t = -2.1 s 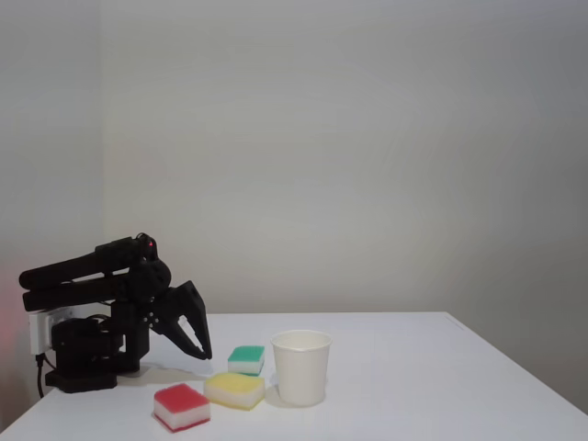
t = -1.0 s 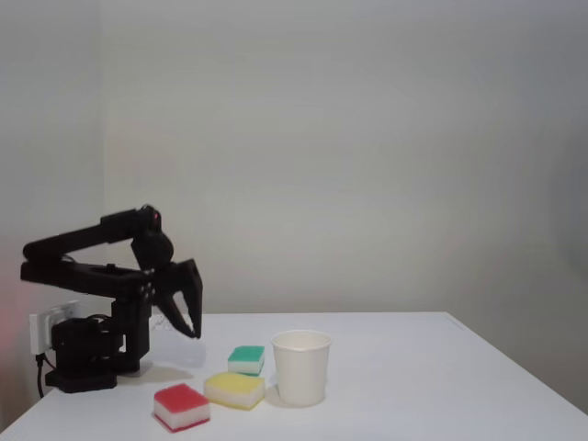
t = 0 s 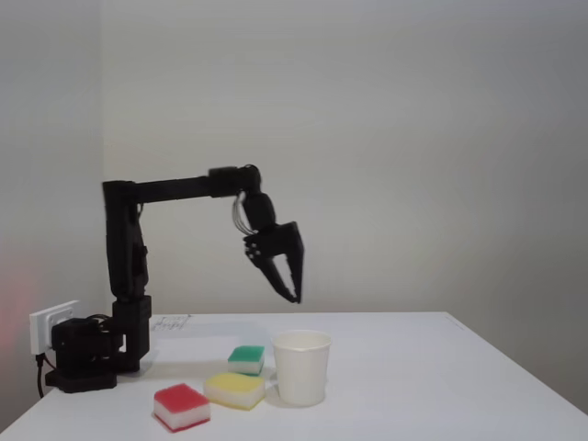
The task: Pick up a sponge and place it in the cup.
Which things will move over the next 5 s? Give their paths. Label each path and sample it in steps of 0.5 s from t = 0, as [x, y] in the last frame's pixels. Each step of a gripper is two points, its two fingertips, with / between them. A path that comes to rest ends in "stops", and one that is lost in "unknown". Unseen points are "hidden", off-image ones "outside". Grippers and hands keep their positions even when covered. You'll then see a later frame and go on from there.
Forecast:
green and white sponge: hidden hidden hidden hidden hidden hidden [317, 362] [320, 345] [312, 317] [306, 307] [300, 297]
black robot gripper: [293, 302]/[300, 302] [284, 317]/[303, 314] [275, 333]/[307, 325] [269, 343]/[314, 334] [279, 352]/[324, 347] [294, 359]/[330, 356] [312, 358]/[331, 357] [314, 340]/[327, 339] [302, 312]/[318, 312] [296, 301]/[313, 301] [289, 290]/[308, 290]

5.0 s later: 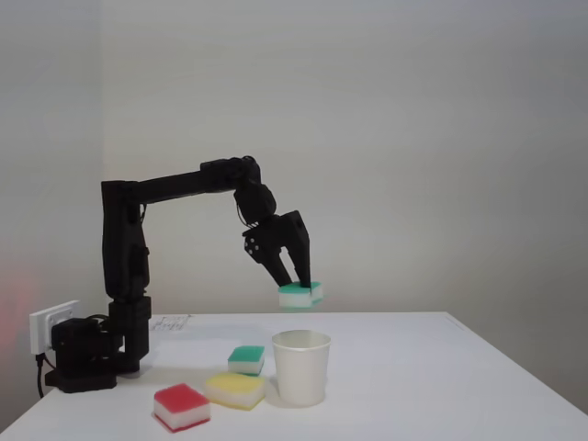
green and white sponge: [300, 297] [306, 307] [304, 324] [291, 331] [283, 333] stops
white paper cup: [301, 367] [301, 367] [301, 367] [291, 365] [283, 364] stops
black robot gripper: [289, 290]/[308, 290] [295, 300]/[313, 301] [293, 317]/[311, 317] [275, 328]/[310, 325] [268, 323]/[309, 316] [277, 305]/[308, 297] [287, 282]/[294, 282] [232, 281]/[239, 280] [217, 325]/[224, 324] [204, 361]/[210, 360] [199, 363]/[206, 363]

